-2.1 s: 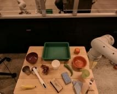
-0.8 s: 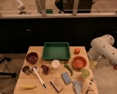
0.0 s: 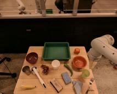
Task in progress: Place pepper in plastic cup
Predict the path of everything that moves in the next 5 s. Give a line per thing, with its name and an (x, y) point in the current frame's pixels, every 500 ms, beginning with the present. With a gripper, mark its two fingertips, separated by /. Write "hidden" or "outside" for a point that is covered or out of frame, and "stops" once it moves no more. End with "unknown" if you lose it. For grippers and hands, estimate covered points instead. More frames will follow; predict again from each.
robot's right gripper: (91, 68)/(87, 55) (85, 65)/(83, 52) (79, 63)/(78, 51) (76, 63)/(75, 52) (76, 63)/(75, 52) (74, 67)/(72, 56) (71, 69)/(69, 58) (69, 70)/(66, 59) (68, 70)/(66, 60) (68, 68)/(67, 63) (68, 68)/(67, 64)

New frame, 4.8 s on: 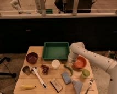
green chili pepper: (69, 69) (69, 69) (69, 69) (69, 69) (69, 69) (69, 69) (69, 69) (69, 69) (70, 69) (70, 69) (70, 67)
robot's right gripper: (68, 68)/(67, 64) (67, 69)/(66, 63) (67, 70)/(66, 62) (67, 70)/(67, 62) (66, 70)/(67, 62) (66, 70)/(68, 62) (66, 70)/(69, 63) (67, 68)/(68, 65) (68, 67)/(68, 66) (68, 67)/(68, 66) (67, 65)/(67, 64)

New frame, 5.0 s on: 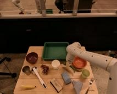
green chili pepper: (70, 67) (71, 65) (74, 64) (78, 64) (82, 67) (85, 69) (86, 70) (86, 71) (87, 72) (88, 72) (88, 72)
robot's right gripper: (67, 65)/(67, 64) (68, 63)/(68, 62) (72, 62)/(72, 61) (75, 62)/(75, 61) (79, 64)/(80, 64) (82, 67)/(82, 66) (83, 67)/(83, 67) (83, 68)/(83, 67) (84, 69)/(84, 69) (85, 70)/(85, 69) (85, 70)/(85, 68)

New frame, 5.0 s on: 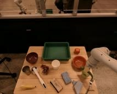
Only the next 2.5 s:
green chili pepper: (88, 72) (88, 72) (88, 72) (88, 72) (88, 72) (86, 74)
robot's right gripper: (85, 70)/(85, 68) (85, 70)/(85, 68) (85, 69)/(85, 69) (84, 72)/(86, 67) (84, 74)/(87, 64) (84, 74)/(87, 64)

